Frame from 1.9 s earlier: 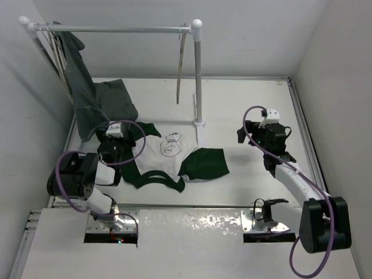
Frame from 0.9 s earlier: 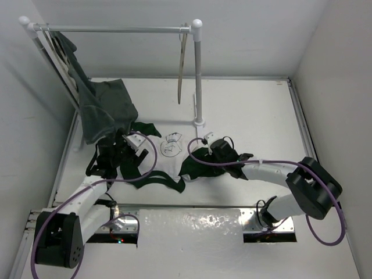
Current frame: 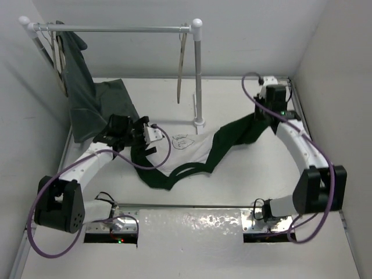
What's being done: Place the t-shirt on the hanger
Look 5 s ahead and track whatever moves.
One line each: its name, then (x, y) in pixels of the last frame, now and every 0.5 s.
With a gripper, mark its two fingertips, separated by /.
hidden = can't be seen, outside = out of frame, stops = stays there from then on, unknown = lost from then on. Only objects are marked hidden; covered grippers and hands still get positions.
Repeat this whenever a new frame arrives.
green and white t-shirt: (192, 150) (186, 153) (187, 154) (189, 156) (198, 165) (206, 174) (206, 174) (206, 174) (203, 173) (200, 172) (196, 159)
robot's left gripper: (151, 129)/(155, 150) (157, 139)/(158, 159) (152, 165)/(151, 166) (170, 170)/(170, 171) (200, 156)/(198, 178) (192, 136)/(192, 158) (196, 151)/(194, 157) (198, 147)/(198, 148) (192, 138)/(192, 139) (188, 138)/(188, 138) (169, 119)/(170, 120)
robot's right gripper: (258, 112)/(258, 112) (240, 110)/(259, 111) (210, 154)/(220, 158) (212, 132)/(212, 132) (210, 144)/(210, 144) (192, 160)/(192, 160) (190, 156)/(190, 156) (204, 152)/(215, 143) (218, 182)/(230, 180) (221, 171)/(221, 171) (222, 116)/(222, 116)

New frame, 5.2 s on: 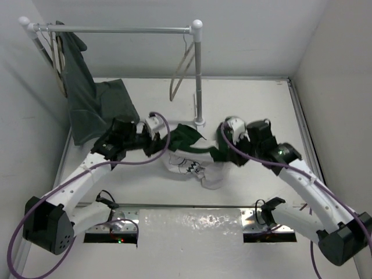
green and white t-shirt: (195, 154) (199, 163) stops
beige hanger: (183, 67) (187, 57) (194, 64) (180, 56) (183, 55) (180, 55) (181, 51) (178, 51) (176, 86) (191, 117) (196, 128)
robot's left gripper: (166, 145)/(167, 146) (155, 156)/(158, 167) (157, 138)/(162, 149) (164, 80)/(177, 94) (171, 74)/(183, 89) (169, 75)/(183, 90) (166, 79)/(179, 94) (164, 82)/(177, 96) (167, 102)/(174, 122) (165, 96)/(171, 119) (179, 110)/(179, 120)
robot's right gripper: (228, 158)/(228, 158) (222, 174)/(233, 168) (208, 112)/(224, 100) (183, 79)/(199, 69) (183, 69)/(188, 68) (190, 70)/(193, 69) (191, 73)/(191, 73) (191, 72)/(191, 72) (194, 102)/(194, 102) (209, 132)/(209, 131) (210, 136)/(210, 136)

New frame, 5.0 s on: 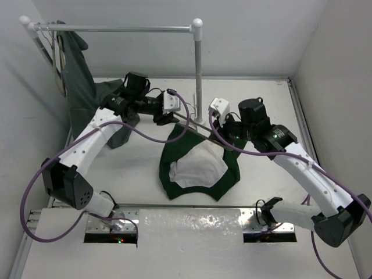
green and white t-shirt: (201, 163) (201, 163) (201, 163) (201, 163) (201, 163) (201, 163) (201, 163) (201, 161) (199, 154) (197, 153) (196, 153)
beige hanger: (196, 128) (194, 129) (196, 127) (195, 129) (206, 141) (220, 147) (234, 150) (236, 156) (240, 151) (238, 152) (236, 155)
robot's left gripper: (179, 109)/(180, 120) (178, 124)/(177, 125) (178, 125)/(178, 127) (179, 124)/(179, 125) (185, 120)/(186, 142) (182, 142)/(183, 152) (179, 186)/(178, 195) (177, 188)/(177, 190) (188, 135)/(188, 136) (172, 146)/(175, 152) (182, 135)/(184, 143)
robot's right gripper: (210, 136)/(210, 135) (210, 141)/(215, 132) (200, 134)/(207, 120) (196, 128)/(196, 128) (204, 143)/(204, 143) (217, 147)/(217, 146) (232, 152)/(233, 152) (234, 157)/(234, 157) (238, 151)/(238, 151) (235, 152)/(236, 152) (233, 155)/(233, 155)

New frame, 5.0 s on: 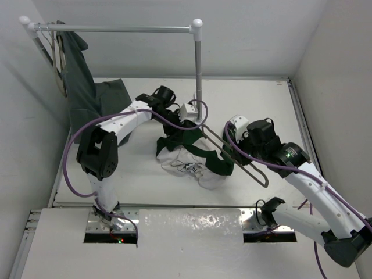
beige hanger: (236, 155) (236, 155) (229, 155) (223, 150) (217, 146) (207, 143) (204, 142) (199, 149) (199, 151) (197, 153) (196, 153)
robot's left gripper: (181, 134)/(183, 142) (181, 140)/(181, 141) (182, 129)/(183, 130) (183, 127)/(183, 128) (185, 127)/(185, 128) (184, 128)/(185, 129) (190, 132)/(190, 133) (189, 116)/(195, 135) (156, 94)/(172, 105) (171, 139)/(176, 146) (173, 133)/(180, 142)
robot's right gripper: (232, 155)/(233, 155) (233, 155)/(233, 155) (227, 155)/(227, 155) (222, 151)/(222, 151) (214, 146)/(215, 146) (208, 141)/(208, 140) (198, 139)/(198, 138) (196, 151)/(197, 150) (194, 152)/(194, 152) (192, 152)/(192, 152) (190, 153)/(191, 153)

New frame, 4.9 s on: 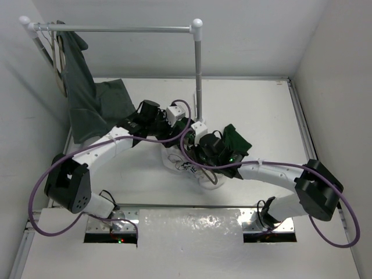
green and white t-shirt: (202, 152) (202, 152) (202, 152) (201, 149) (199, 143) (196, 150) (194, 154) (192, 155) (189, 153) (191, 153) (192, 153)
beige hanger: (196, 153) (196, 153) (195, 151) (195, 143) (198, 131) (198, 139) (196, 145) (192, 141) (184, 126) (182, 121) (184, 122)
robot's left gripper: (172, 133)/(179, 142) (179, 137)/(180, 138) (179, 138)/(179, 139) (176, 138)/(176, 139) (170, 128)/(170, 141) (167, 92)/(167, 120) (176, 118)/(171, 135) (175, 134)/(174, 136) (165, 136)/(166, 137) (168, 133)/(169, 134) (170, 134)/(171, 135)
robot's right gripper: (190, 153)/(191, 153) (189, 153)/(190, 153) (188, 149)/(189, 148) (189, 138)/(190, 138) (195, 129)/(196, 129) (195, 139)/(195, 139) (193, 143)/(193, 143) (193, 143)/(196, 138) (214, 124)/(220, 124) (196, 145)/(206, 146) (198, 142)/(203, 144)

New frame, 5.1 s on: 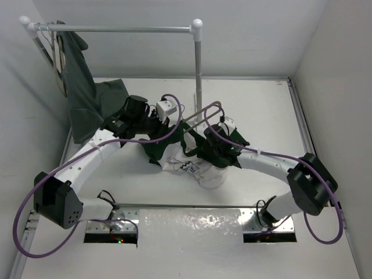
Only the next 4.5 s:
beige hanger: (184, 122) (185, 126) (186, 126) (186, 136) (187, 141) stops
robot's left gripper: (171, 135)/(171, 136) (165, 138)/(166, 139) (160, 136)/(161, 137) (164, 138)/(164, 140) (173, 138)/(173, 139) (176, 142)/(175, 143) stops
robot's right gripper: (203, 145)/(205, 145) (236, 135)/(236, 135) (238, 119)/(238, 119) (229, 119)/(229, 119) (213, 134)/(221, 123) (208, 138)/(209, 134) (204, 148)/(206, 144) (207, 149)/(210, 143) (207, 152)/(209, 146) (199, 149)/(199, 149)

